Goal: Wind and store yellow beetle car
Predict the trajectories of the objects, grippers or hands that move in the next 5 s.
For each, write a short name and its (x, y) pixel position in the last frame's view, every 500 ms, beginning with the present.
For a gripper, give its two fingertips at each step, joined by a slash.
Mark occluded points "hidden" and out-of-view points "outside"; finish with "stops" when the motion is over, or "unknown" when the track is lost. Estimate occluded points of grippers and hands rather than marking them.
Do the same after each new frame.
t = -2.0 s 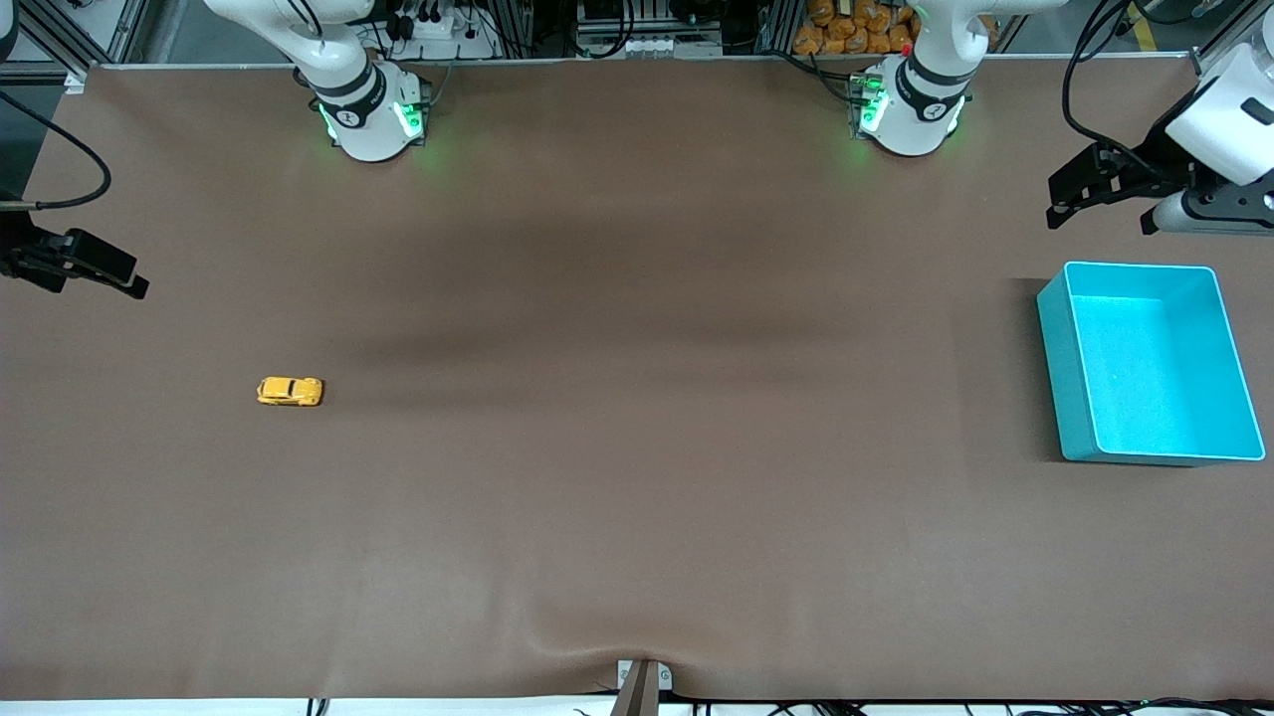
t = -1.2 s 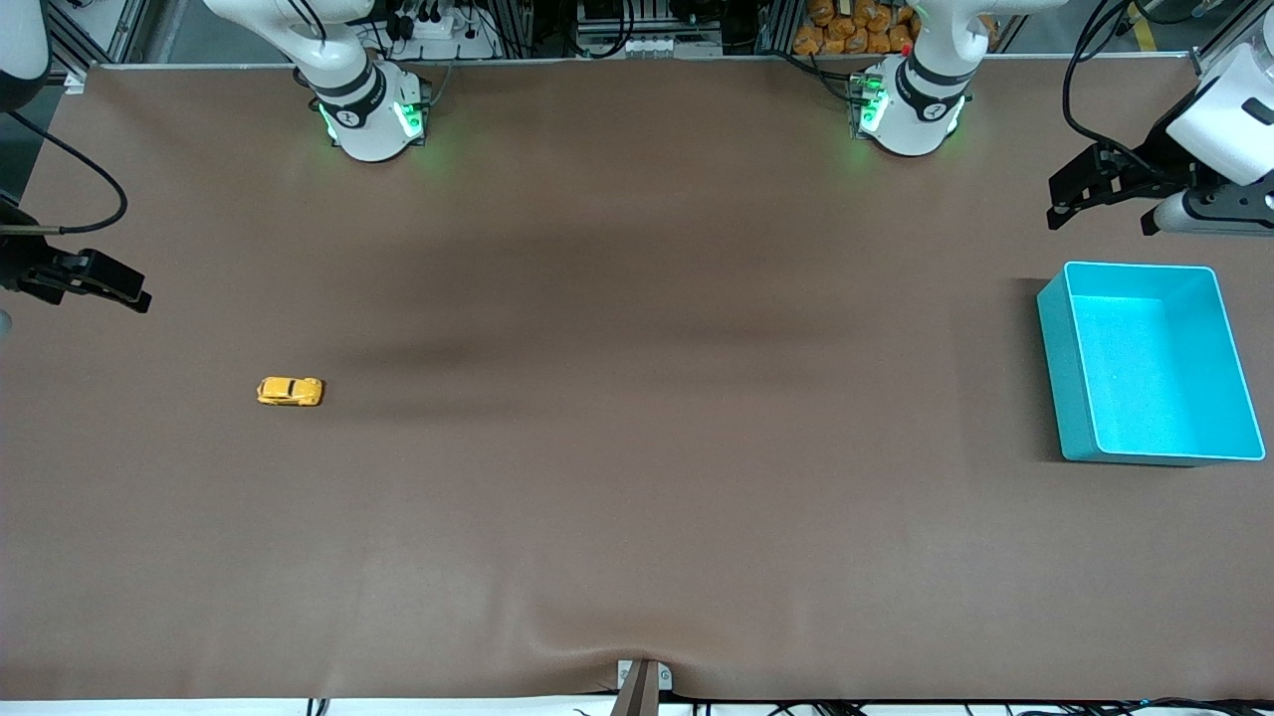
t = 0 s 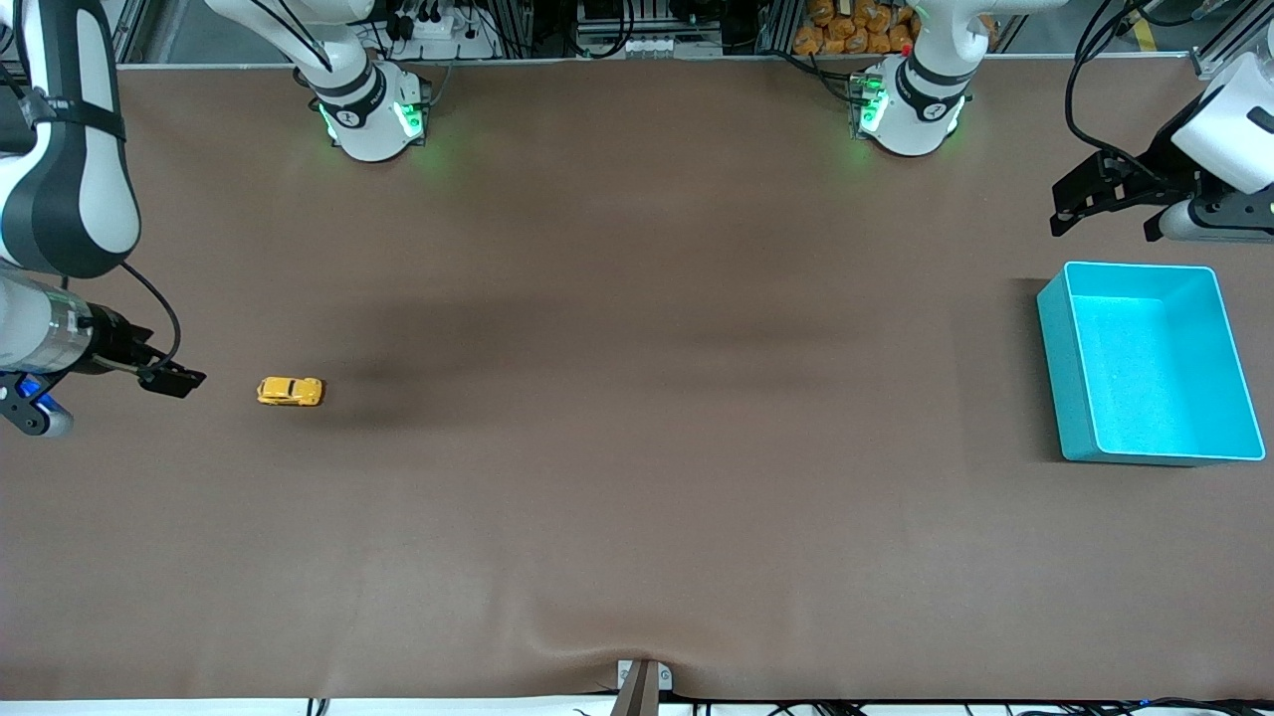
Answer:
robot's right gripper: (149, 338)/(198, 378) (194, 347)/(215, 398) (242, 352)/(252, 403) (268, 355)/(268, 406) (277, 362)/(270, 412) (285, 362)/(279, 410) (290, 364)/(284, 404) (289, 365)/(283, 402) (289, 373)/(286, 395) (288, 374)/(284, 396) (275, 374)/(271, 396)

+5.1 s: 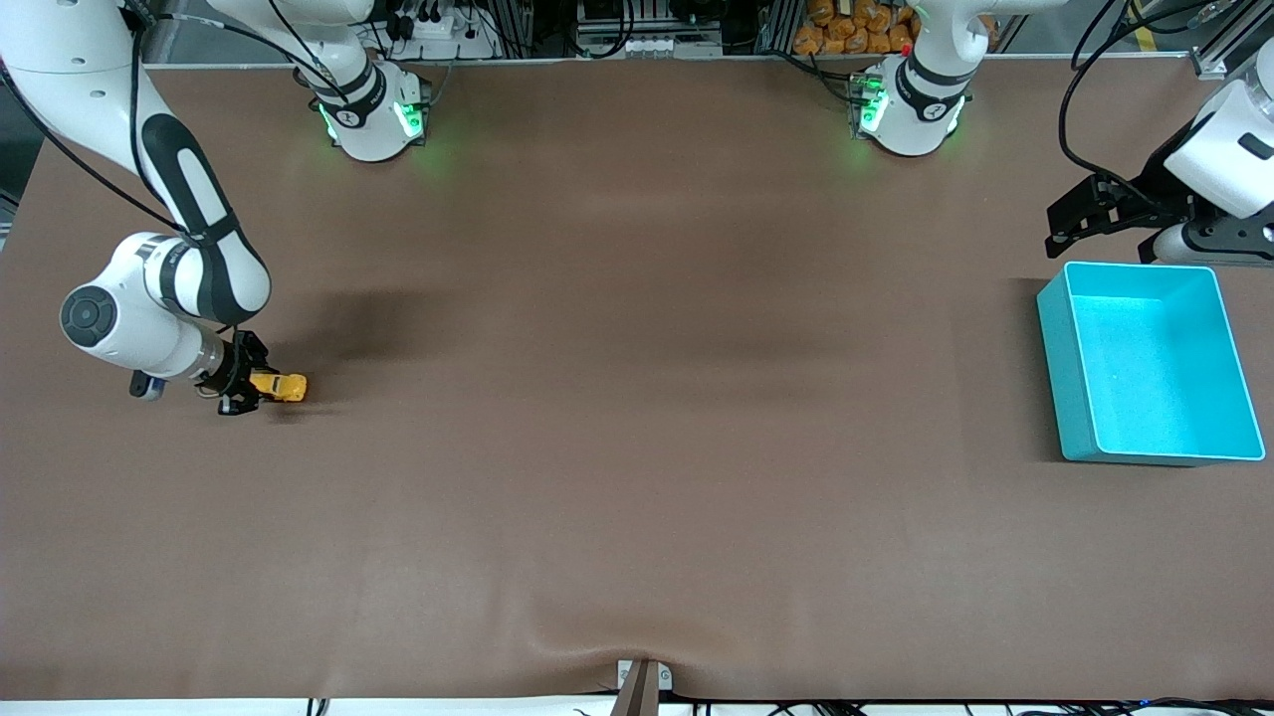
yellow beetle toy car: (277, 386) (256, 386) (233, 386) (210, 386) (182, 386) (169, 386) (164, 386) (281, 383) (501, 367) (804, 332) (988, 303)
robot's right gripper: (273, 374)/(269, 396) (252, 374)/(247, 396) (228, 374)/(224, 396) (209, 375)/(204, 396) (178, 375)/(174, 397) (163, 376)/(159, 397) (158, 376)/(153, 398) (143, 358)/(138, 408) (110, 355)/(106, 409) (107, 349)/(104, 404) (97, 342)/(99, 399)

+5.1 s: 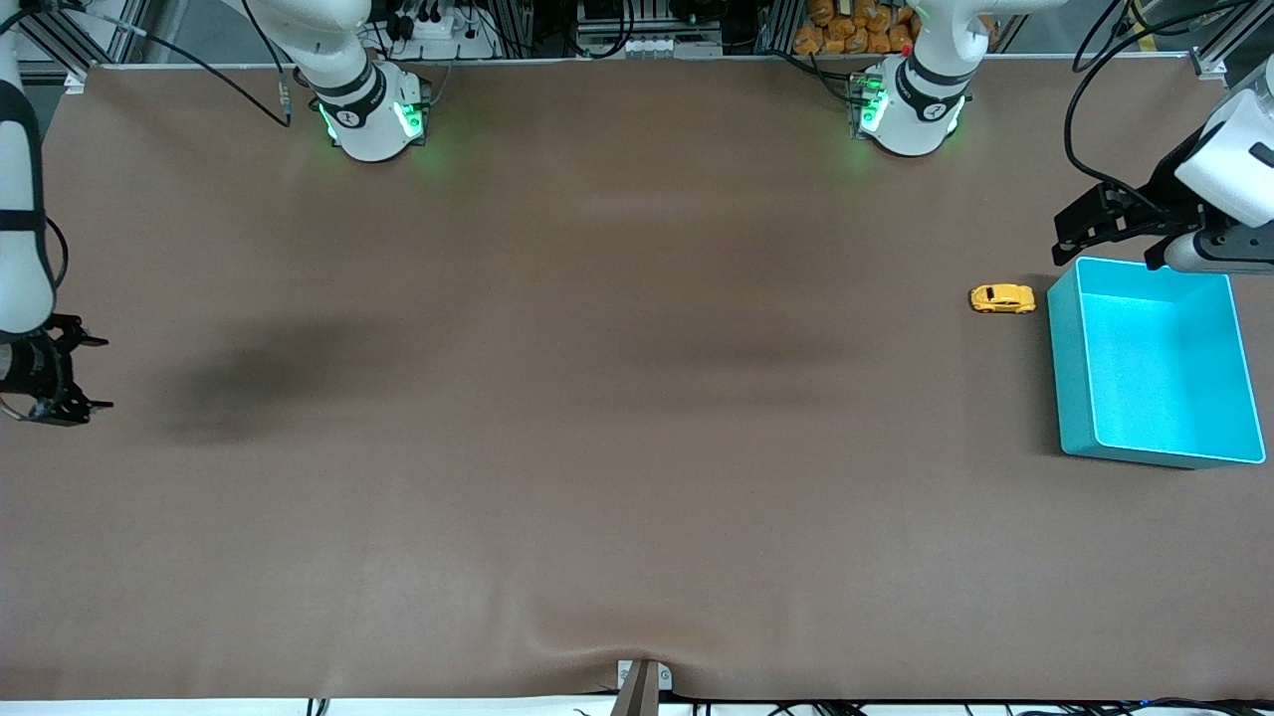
yellow beetle toy car: (1003, 298) (1003, 298) (1003, 298) (1003, 298) (1003, 298) (1003, 298) (1003, 298) (1003, 298) (1003, 298) (993, 304) (984, 324)
robot's left gripper: (1059, 258)/(1143, 262) (1073, 272)/(1155, 273) (1076, 301)/(1149, 295) (1046, 310)/(1107, 289) (1000, 312)/(1041, 272) (991, 298)/(1016, 252) (1047, 301)/(1055, 252) (1024, 320)/(1032, 273) (1008, 324)/(1015, 279) (1003, 315)/(1007, 291) (978, 337)/(984, 315)
robot's right gripper: (102, 345)/(107, 403) (120, 366)/(138, 423) (137, 369)/(182, 411) (131, 355)/(184, 383) (116, 340)/(181, 340) (104, 294)/(173, 285) (105, 276)/(175, 262) (68, 275)/(143, 264) stops

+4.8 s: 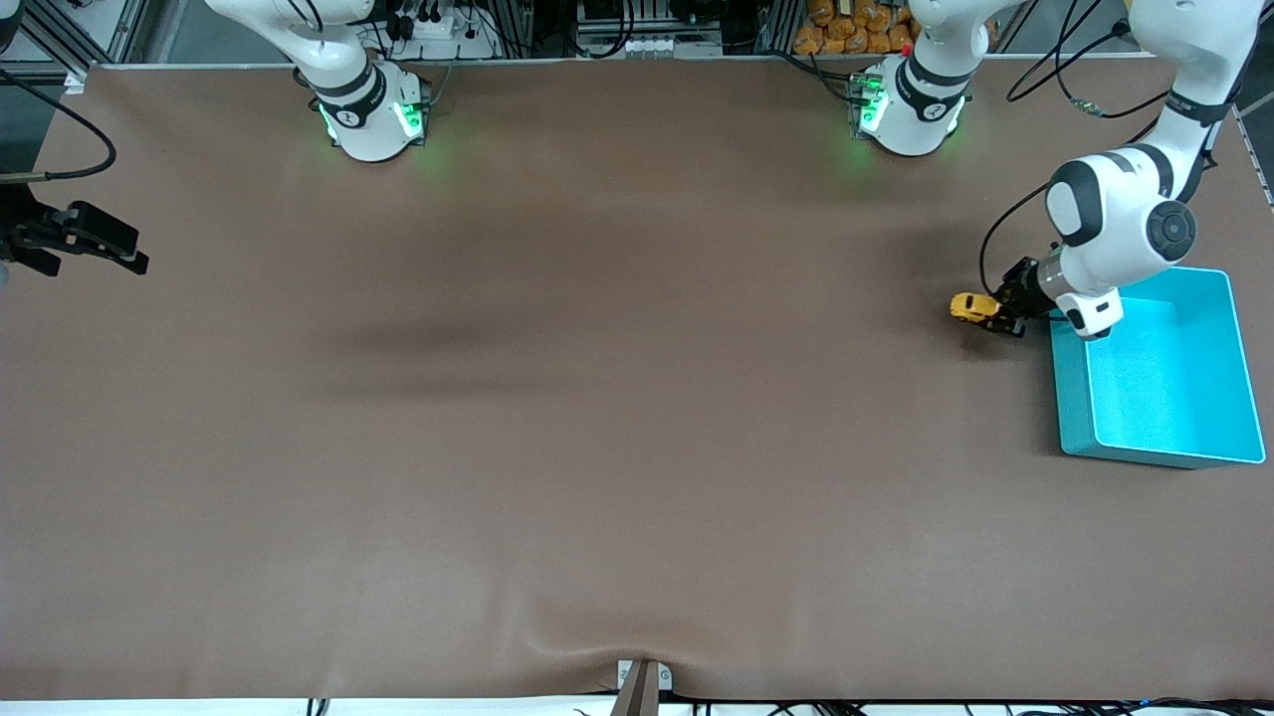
yellow beetle toy car: (981, 310) (987, 345) (1027, 371) (1067, 377) (1124, 377) (1166, 371) (1166, 376) (1154, 382) (1141, 382) (1127, 384) (1127, 384)
robot's left gripper: (984, 325)/(989, 303) (992, 361)/(999, 338) (1032, 389)/(1043, 366) (1064, 394)/(1083, 375) (1120, 387)/(1146, 374) (1155, 375)/(1186, 371) (1156, 377)/(1185, 377) (1141, 388)/(1168, 388) (1126, 385)/(1155, 387) (1133, 391)/(1191, 394) (1140, 398)/(1209, 403)

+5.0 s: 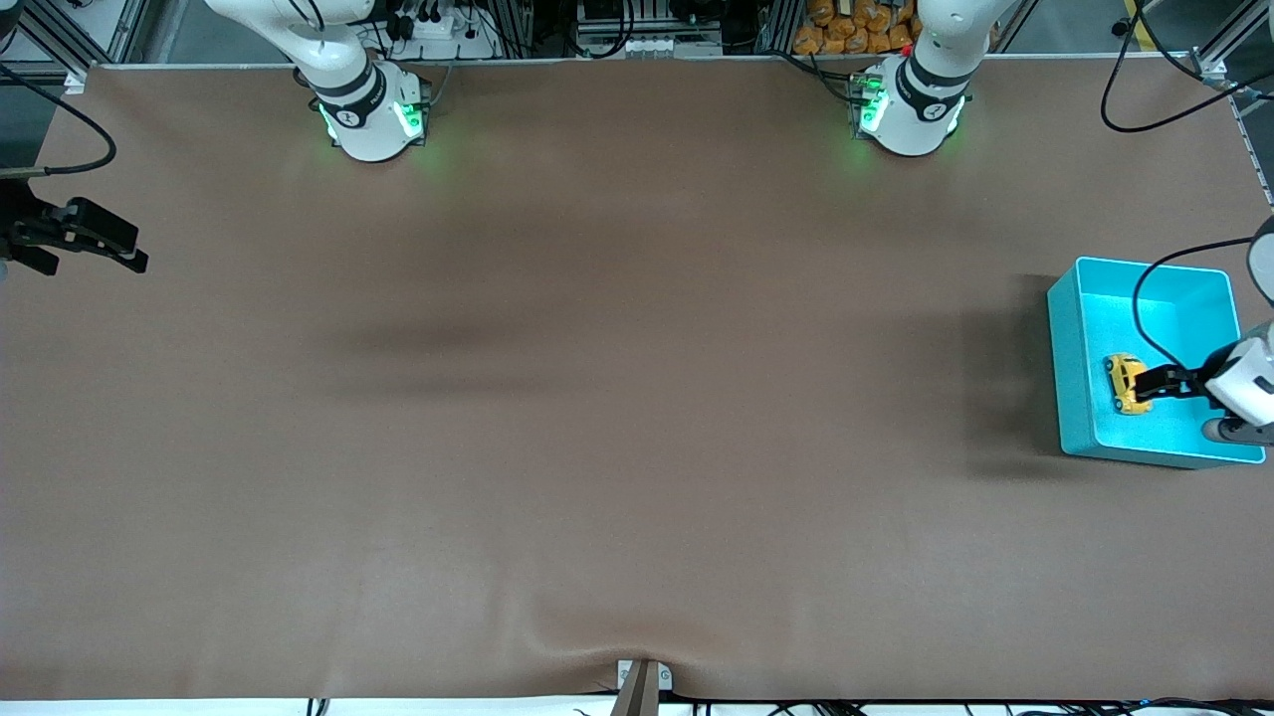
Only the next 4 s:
robot's left gripper: (1137, 399)/(1205, 403) (1073, 390)/(1146, 394) (1036, 354)/(1112, 354) (1041, 287)/(1122, 287) (1043, 243)/(1127, 245) (1066, 224)/(1152, 225) (1077, 223)/(1165, 223) stops

